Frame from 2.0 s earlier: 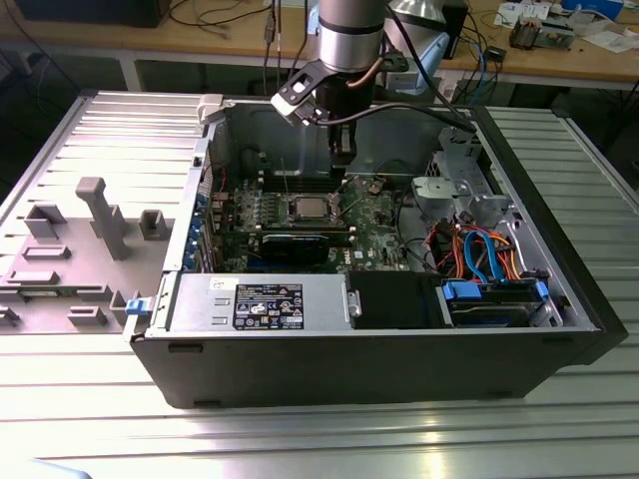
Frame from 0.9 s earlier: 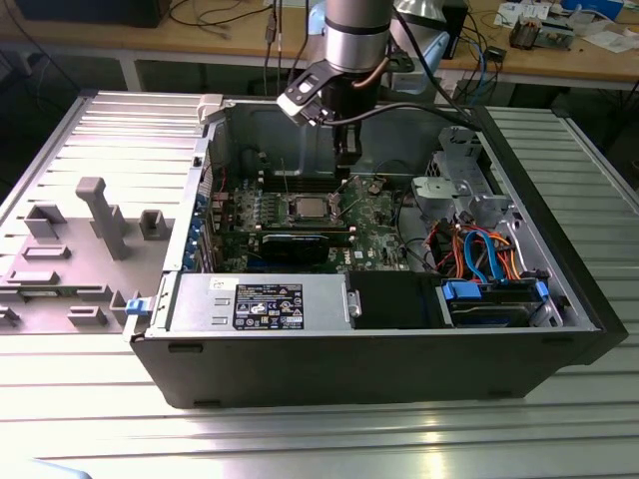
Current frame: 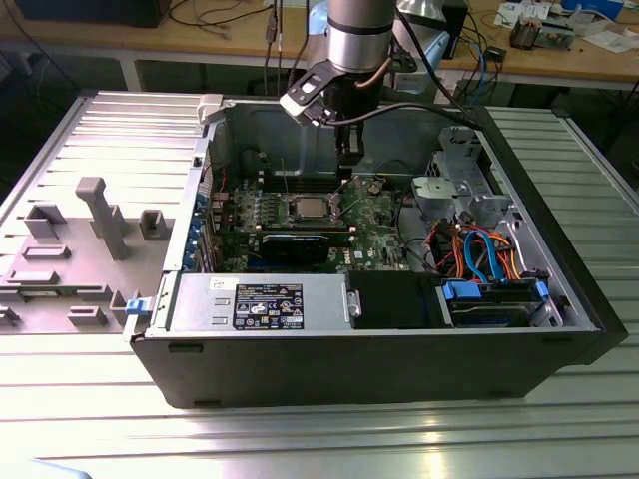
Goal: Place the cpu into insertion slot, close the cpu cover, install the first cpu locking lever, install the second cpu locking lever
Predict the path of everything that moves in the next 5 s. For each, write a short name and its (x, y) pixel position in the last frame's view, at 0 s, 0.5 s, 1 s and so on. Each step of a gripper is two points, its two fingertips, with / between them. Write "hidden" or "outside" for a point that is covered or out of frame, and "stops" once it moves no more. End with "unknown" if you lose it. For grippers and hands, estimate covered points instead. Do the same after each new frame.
gripper: (343, 177)/(343, 176) (345, 177)/(345, 177) (346, 177)/(346, 177) (347, 177)/(347, 177) (348, 177)/(348, 177) (350, 177)/(350, 177) (350, 177)/(350, 177) (351, 177)/(351, 177) (358, 178)/(357, 178) (365, 179)/(365, 179) (371, 180)/(371, 180)

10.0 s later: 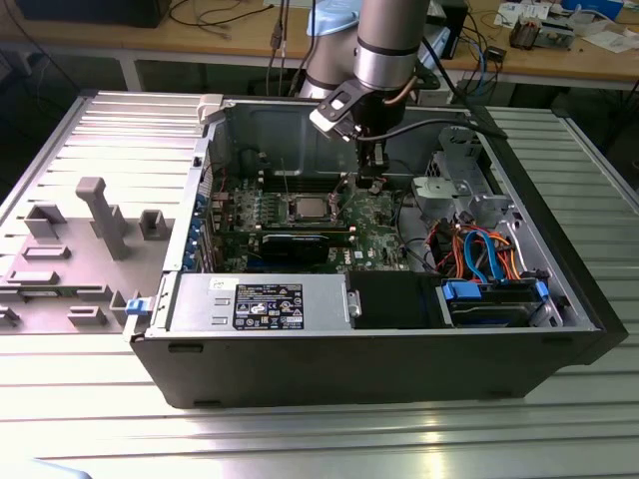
metal CPU socket cover: (343, 193) (342, 192) (341, 192) (340, 192) (338, 191) (337, 191) (334, 191) (332, 191) (321, 197) (313, 203) (313, 203)
gripper: (363, 186)/(363, 186) (360, 186)/(360, 186) (358, 186)/(358, 186) (356, 186)/(356, 186) (353, 186)/(353, 186) (349, 186)/(349, 186) (347, 186)/(347, 186) (345, 186)/(345, 186) (342, 186)/(342, 186) (336, 186)/(336, 186) (331, 188)/(331, 187)

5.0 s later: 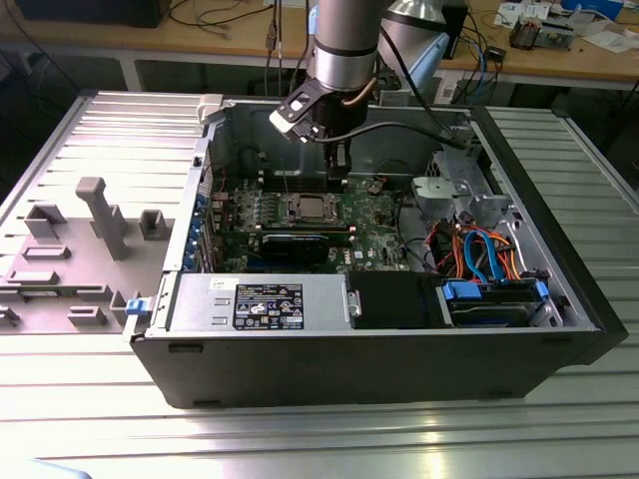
gripper: (331, 188)/(331, 187) (326, 190)/(326, 190) (315, 194)/(315, 193) (313, 194)/(313, 194) (313, 194)/(313, 194) (313, 195)/(313, 194) (311, 195)/(311, 195) stops

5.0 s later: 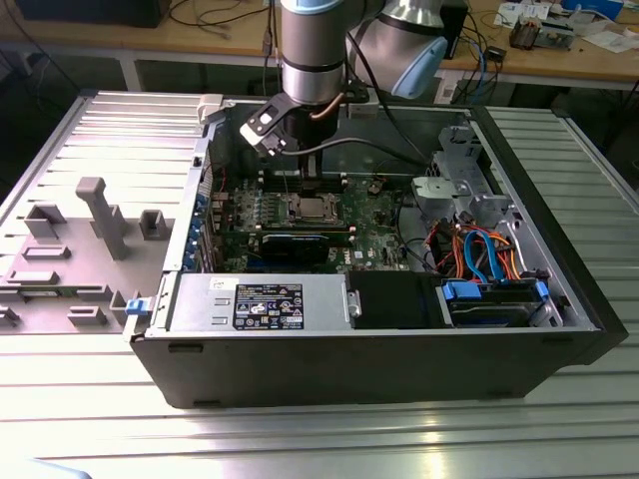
gripper: (308, 196)/(308, 196) (306, 197)/(306, 197) (302, 202)/(302, 201) (298, 205)/(298, 205) (298, 204)/(298, 204) (306, 204)/(306, 204) (311, 205)/(311, 204) stops

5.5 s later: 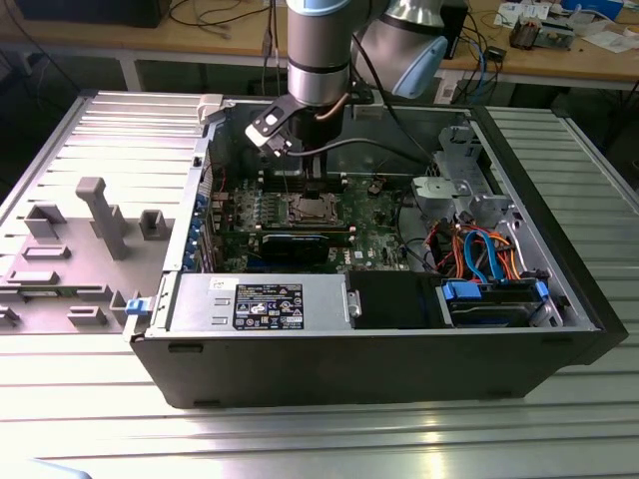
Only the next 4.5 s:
gripper: (312, 197)/(312, 196) (312, 193)/(312, 193) (312, 191)/(312, 191) (312, 189)/(312, 189) (313, 189)/(313, 189) (313, 189)/(313, 189) (313, 189)/(313, 189) (313, 181)/(313, 181) stops

